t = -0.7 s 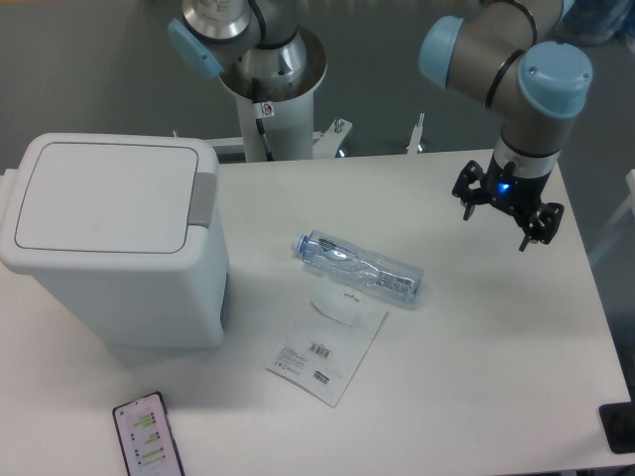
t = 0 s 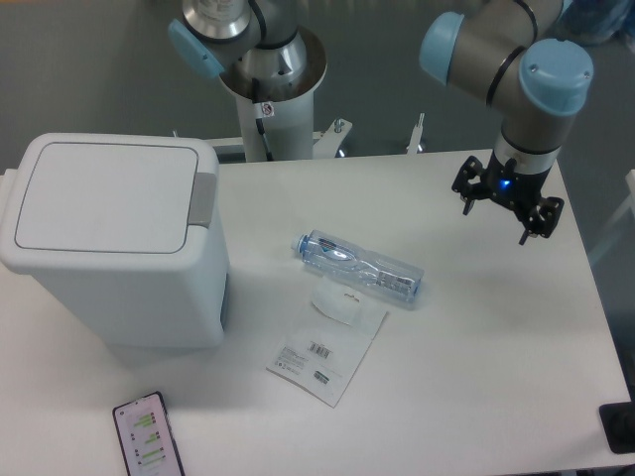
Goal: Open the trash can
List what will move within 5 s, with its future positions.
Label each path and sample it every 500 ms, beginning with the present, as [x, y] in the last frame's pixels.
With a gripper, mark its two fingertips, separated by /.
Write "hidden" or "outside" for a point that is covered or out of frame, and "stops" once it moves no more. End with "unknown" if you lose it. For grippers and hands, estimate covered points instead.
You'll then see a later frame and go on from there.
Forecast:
gripper: [527, 236]/[474, 210] [513, 226]/[456, 209] [459, 235]/[395, 221] [381, 247]/[315, 228] [359, 220]/[290, 209] [304, 221]/[237, 204] [290, 213]/[225, 196] [279, 224]/[214, 206] stops

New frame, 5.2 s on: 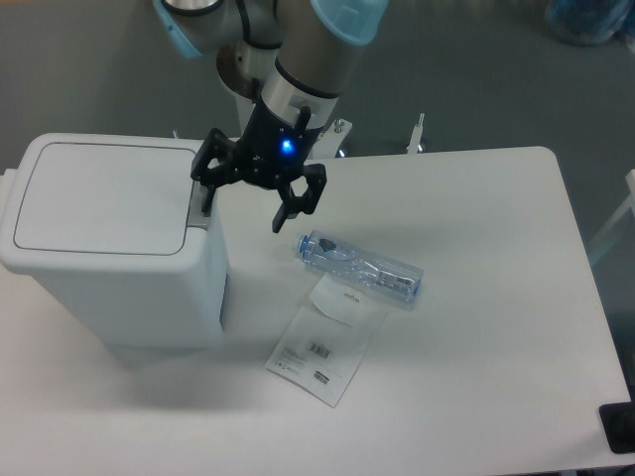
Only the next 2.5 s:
white trash can lid: [107, 197] [96, 191] [43, 164] [24, 155] stops
gripper: [278, 225]/[213, 206] [278, 227]/[214, 208] [279, 227]/[214, 209] [284, 226]/[219, 208] [343, 218]/[274, 203] [484, 196]/[419, 187]

